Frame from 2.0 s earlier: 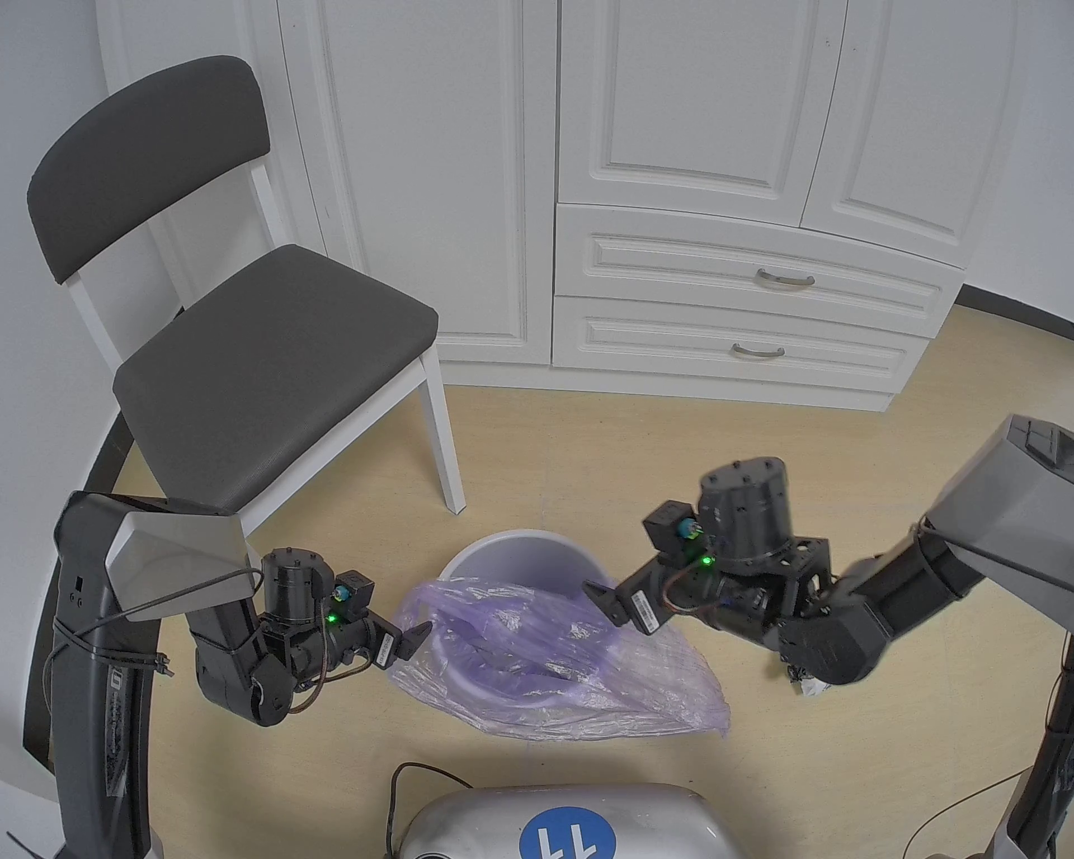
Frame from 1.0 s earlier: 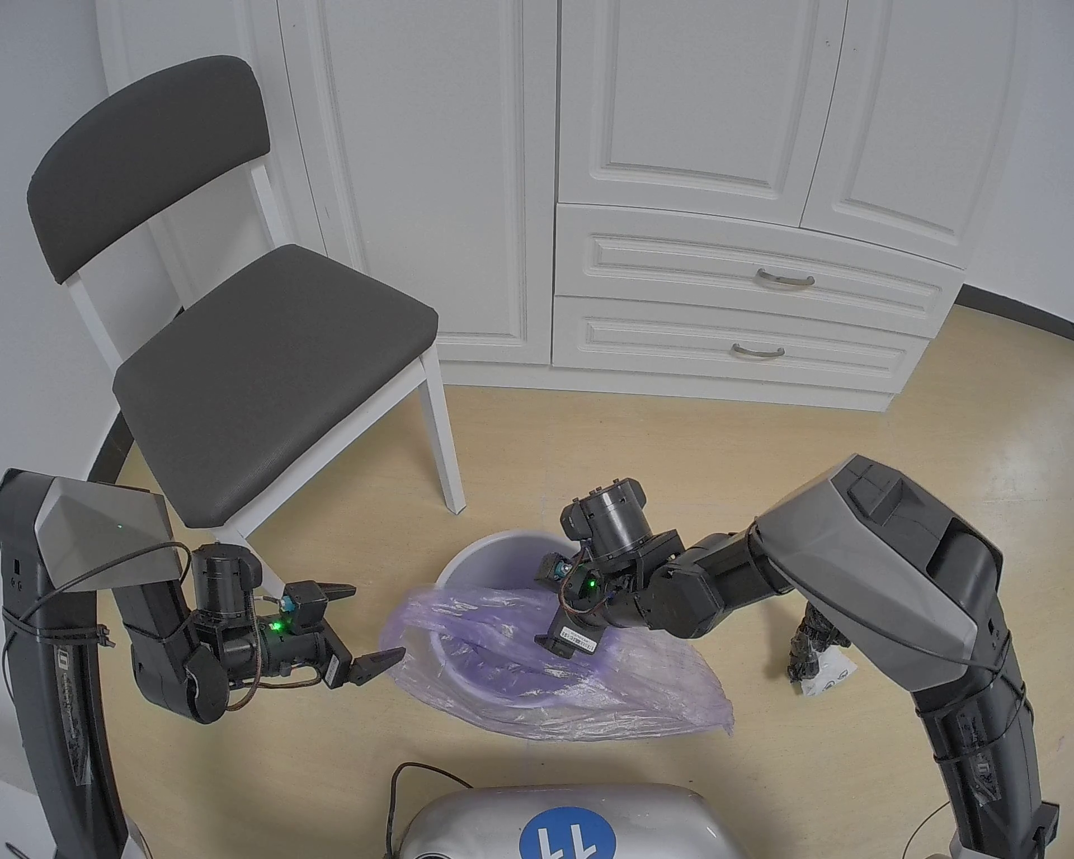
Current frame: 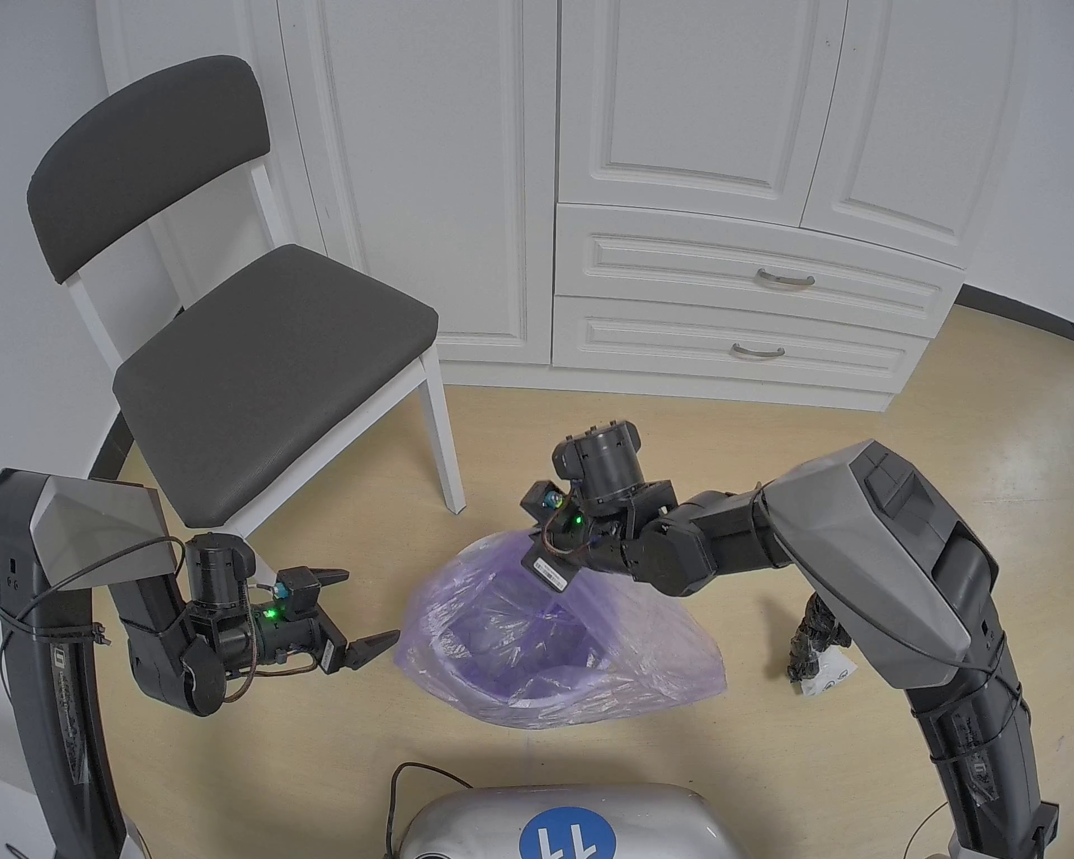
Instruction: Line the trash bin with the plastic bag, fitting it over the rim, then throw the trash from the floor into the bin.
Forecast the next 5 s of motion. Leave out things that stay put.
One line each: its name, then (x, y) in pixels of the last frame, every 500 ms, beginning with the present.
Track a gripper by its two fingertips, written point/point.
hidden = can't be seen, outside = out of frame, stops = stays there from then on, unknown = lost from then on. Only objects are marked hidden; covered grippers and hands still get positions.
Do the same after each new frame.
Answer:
translucent purple plastic bag: (547, 636) (544, 614) (544, 617) (544, 620) (544, 623) (545, 626) (547, 630) (546, 631) (543, 630) (541, 629) (531, 634)
robot's left gripper: (346, 575)/(396, 632) (334, 535)/(390, 592) (287, 477)/(351, 559) (251, 448)/(320, 535) (241, 442)/(312, 532) (314, 477)/(382, 544) (378, 528)/(447, 573) (411, 570)/(473, 606) (400, 530)/(463, 561) (387, 525)/(449, 554) (384, 520)/(448, 551)
robot's right gripper: (535, 535)/(537, 532) (540, 488)/(544, 486) (521, 508)/(579, 473) (522, 489)/(587, 446) (538, 497)/(605, 450) (506, 485)/(582, 449) (494, 510)/(571, 472) (514, 530)/(591, 486) (583, 615)/(651, 559) (614, 502)/(685, 469) (612, 560)/(676, 526)

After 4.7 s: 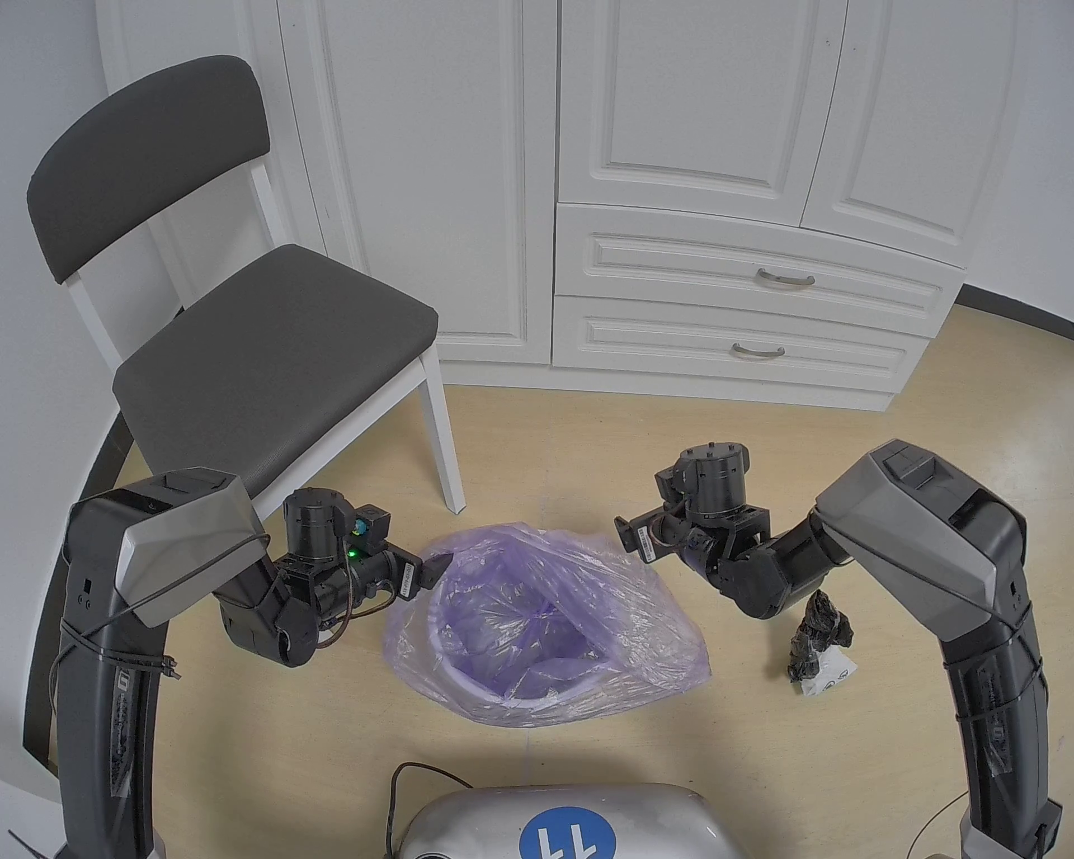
translucent purple plastic bag: (540, 629) (525, 638) (522, 639) (522, 637) (524, 635) (524, 634) (524, 634) (530, 630) (542, 611) stops
robot's left gripper: (384, 523)/(447, 553) (386, 516)/(449, 547) (388, 518)/(452, 550) (390, 518)/(453, 550) (389, 517)/(453, 549) (390, 515)/(454, 548) (389, 512)/(453, 545) (389, 512)/(452, 544) (389, 508)/(453, 540) (389, 498)/(454, 531) (395, 497)/(460, 532)
robot's right gripper: (621, 519)/(688, 489) (591, 588)/(655, 549) (571, 598)/(633, 558) (574, 590)/(636, 551) (592, 528)/(662, 490) (527, 598)/(596, 550) (517, 617)/(581, 576) (577, 541)/(580, 540) (597, 485)/(600, 483) (601, 489)/(619, 485) (570, 498)/(639, 472)

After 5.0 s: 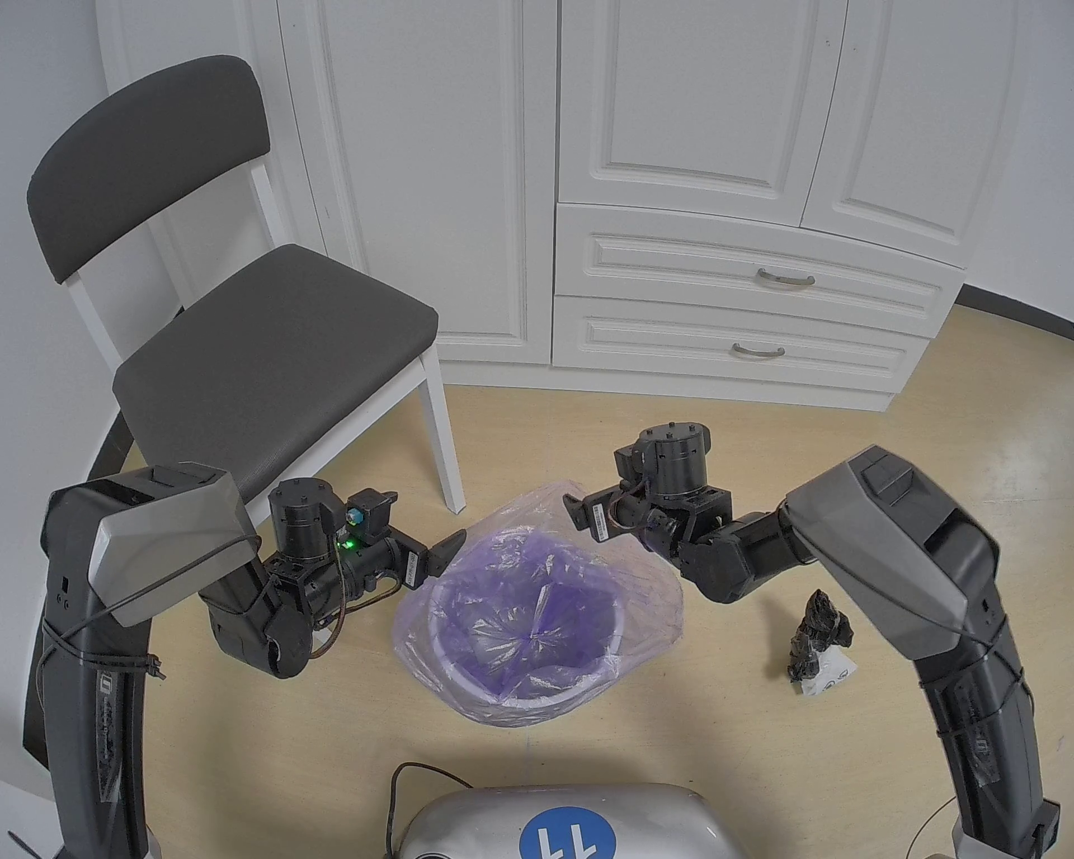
robot's left gripper: (395, 497)/(460, 532) (405, 524)/(466, 571) (375, 532)/(433, 574) (370, 508)/(434, 531) (386, 507)/(451, 528) (386, 507)/(450, 524) (385, 525)/(448, 542) (385, 528)/(448, 538) (383, 508)/(447, 514) (381, 545)/(443, 552) (381, 553)/(444, 561)
robot's right gripper: (570, 498)/(639, 472) (596, 563)/(671, 528) (615, 584)/(692, 557) (603, 604)/(678, 581) (627, 569)/(698, 557) (642, 559)/(711, 552) (643, 571)/(710, 563) (634, 564)/(700, 561) (630, 550)/(696, 550) (634, 552)/(699, 552) (642, 559)/(710, 558)

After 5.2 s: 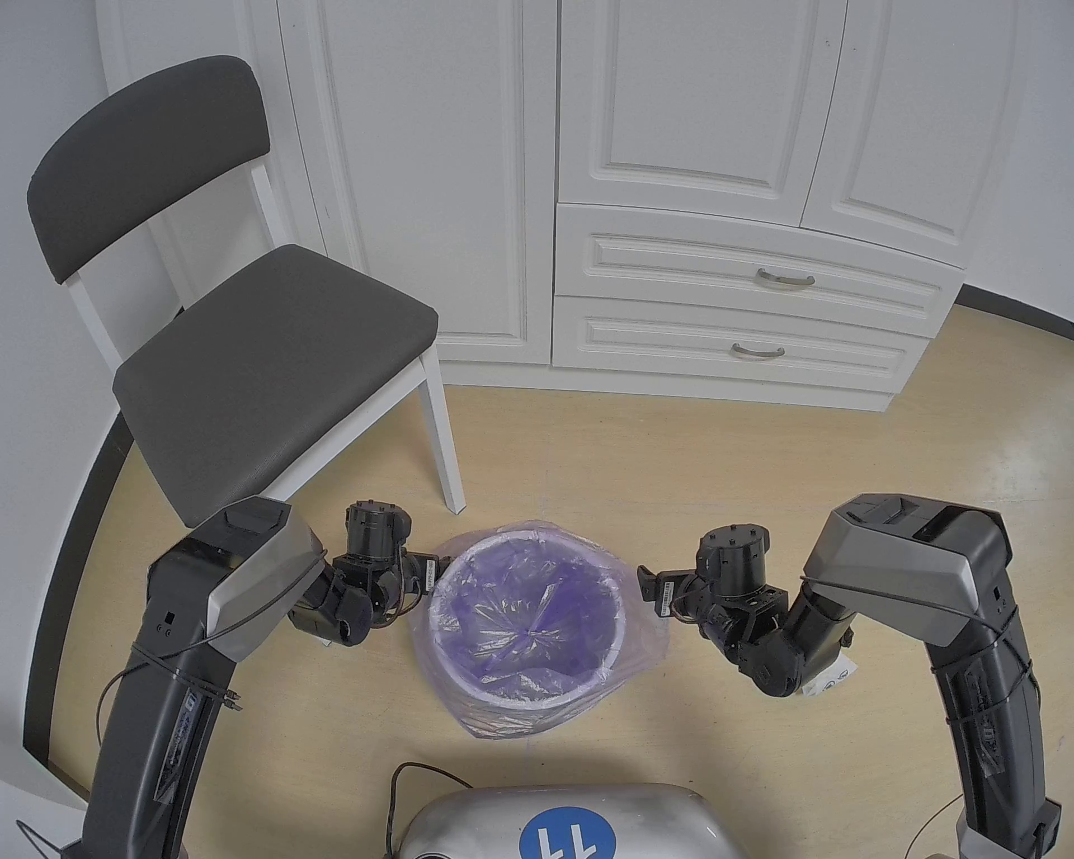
robot's left gripper: (382, 551)/(446, 558) (378, 533)/(442, 539) (373, 526)/(438, 532) (371, 518)/(436, 523) (370, 514)/(436, 518) (370, 514)/(436, 519) (370, 515)/(436, 520) (370, 515)/(436, 519) (369, 517)/(434, 522) stops
robot's right gripper: (645, 569)/(714, 565) (647, 612)/(718, 593) (649, 674)/(715, 639) (630, 611)/(698, 596) (646, 541)/(710, 548) (666, 632)/(732, 619) (631, 616)/(699, 605) (647, 569)/(712, 575) (619, 597)/(682, 603) (619, 589)/(680, 595) (620, 601)/(677, 599)

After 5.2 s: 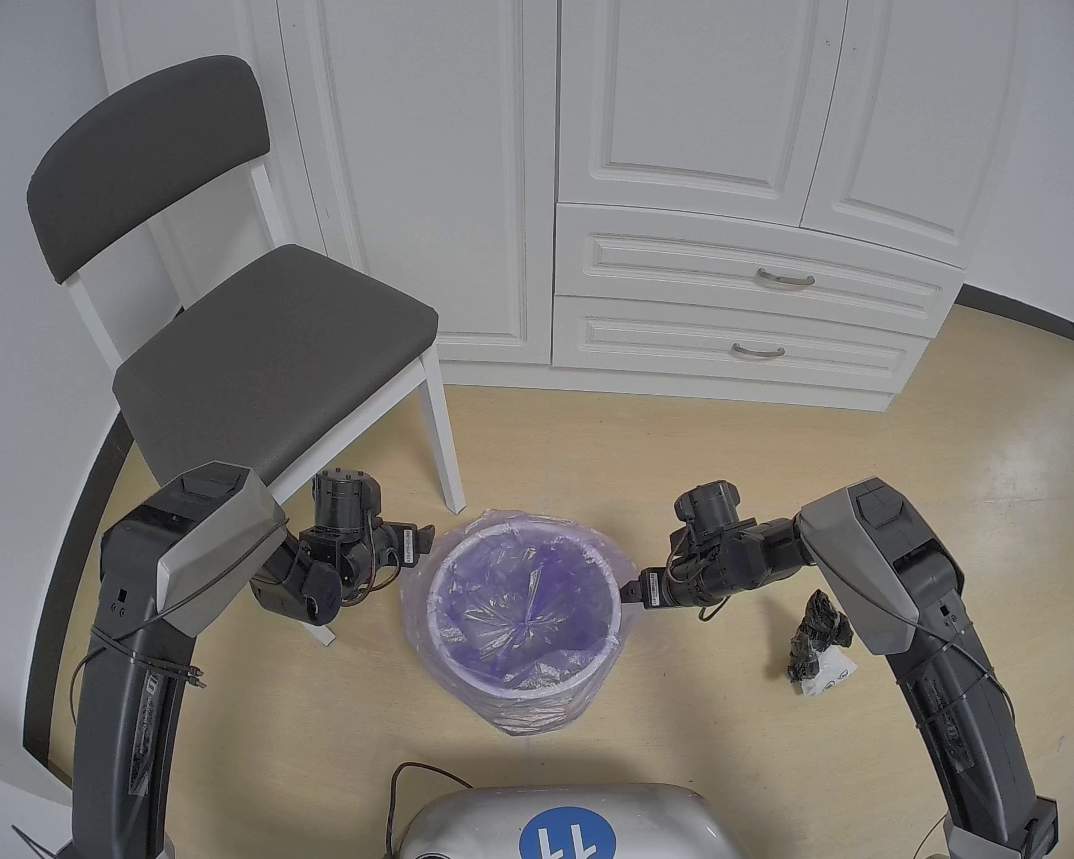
robot's left gripper: (363, 523)/(428, 528) (368, 540)/(432, 548) (374, 561)/(436, 571) (387, 541)/(446, 554) (390, 549)/(449, 562) (372, 550)/(432, 562) (355, 526)/(417, 539) (372, 510)/(437, 526) (426, 510)/(475, 526) (479, 537)/(483, 538) (519, 564)/(523, 565)
robot's right gripper: (619, 601)/(675, 598) (615, 620)/(671, 614) (624, 618)/(681, 613) (630, 613)/(687, 610) (632, 613)/(689, 609) (641, 587)/(702, 585) (651, 581)/(712, 571) (672, 575)/(732, 559) (697, 544)/(702, 542) (711, 518)/(714, 516) (739, 485)/(742, 483)

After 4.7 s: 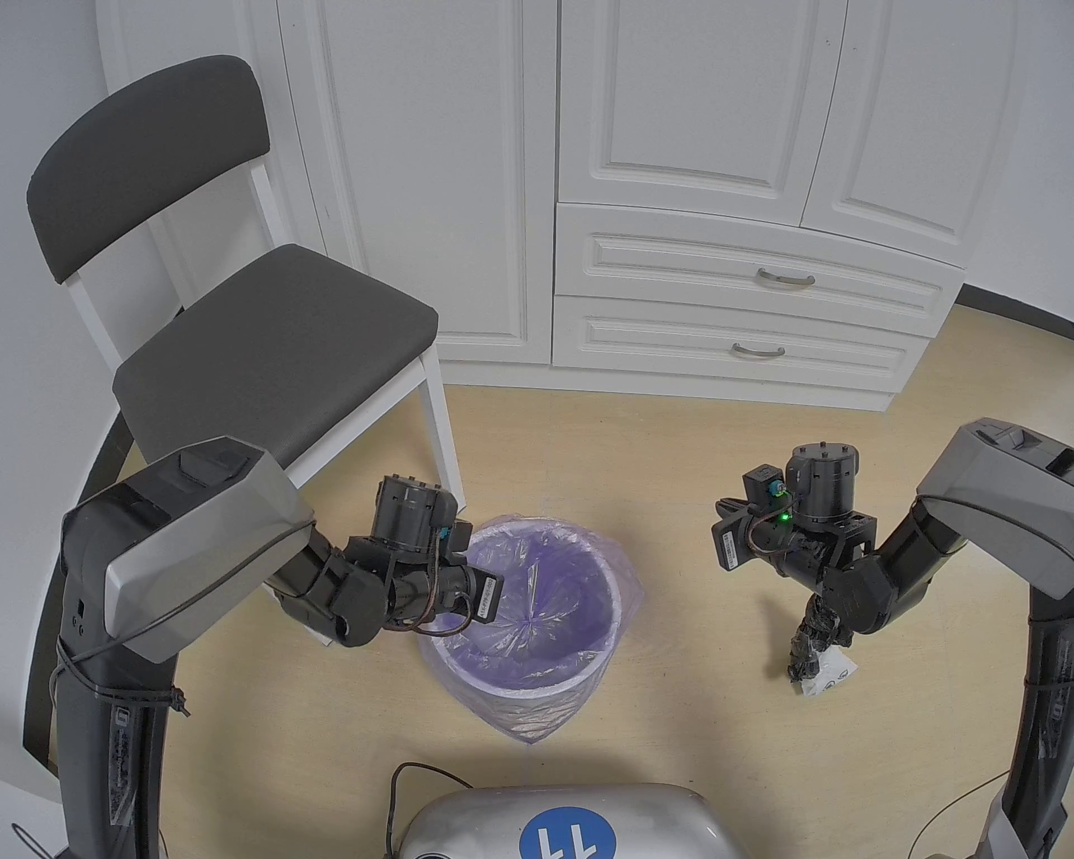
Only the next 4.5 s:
translucent purple plastic bag: (529, 624) (529, 624) (529, 624) (522, 622) (508, 617) (505, 617) (522, 626) (521, 626) (515, 624) (507, 622)
round white trash bin: (524, 612) (524, 612) (524, 612) (516, 611) (500, 606) (497, 606) (515, 616) (514, 616) (509, 614) (502, 611)
robot's left gripper: (486, 575)/(490, 577) (536, 576)/(540, 577) (532, 607)/(536, 608) (502, 610)/(504, 613) (470, 619)/(472, 622) (468, 592)/(471, 595) (510, 604)/(512, 608) (511, 618)/(513, 622) (504, 620)/(506, 623) (476, 611)/(478, 614)
robot's right gripper: (721, 507)/(724, 505) (746, 477)/(749, 476) (756, 477)/(760, 475) (755, 483)/(759, 481) (756, 487)/(759, 485) (756, 487)/(760, 485) (755, 490)/(758, 488) (751, 499)/(755, 498) stops

